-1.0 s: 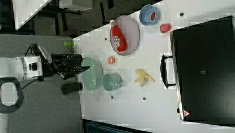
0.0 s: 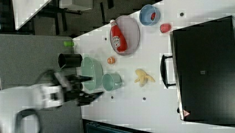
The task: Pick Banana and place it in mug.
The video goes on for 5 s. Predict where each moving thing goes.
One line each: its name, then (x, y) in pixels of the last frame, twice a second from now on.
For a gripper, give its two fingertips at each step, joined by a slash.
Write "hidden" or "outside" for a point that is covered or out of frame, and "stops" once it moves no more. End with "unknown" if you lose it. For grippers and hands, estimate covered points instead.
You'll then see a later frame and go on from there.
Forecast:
yellow peeled toy banana: (143, 77) (143, 77) (143, 77) (143, 78) (141, 79) (126, 79) (111, 79) (99, 86) (95, 88) (93, 88) (101, 86)
black robot gripper: (104, 92)/(92, 78) (123, 86)/(116, 78) (143, 79)/(139, 78) (147, 79)/(145, 79) (148, 80)/(145, 79) (132, 80)/(130, 79) (116, 80)/(114, 79) (103, 87)/(101, 87) (98, 90)/(97, 89) (95, 91)/(93, 89) (98, 89)/(93, 85)

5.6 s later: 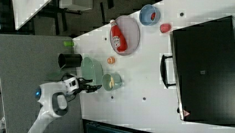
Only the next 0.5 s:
black robot gripper: (102, 86)/(93, 80) (84, 93)/(73, 84)

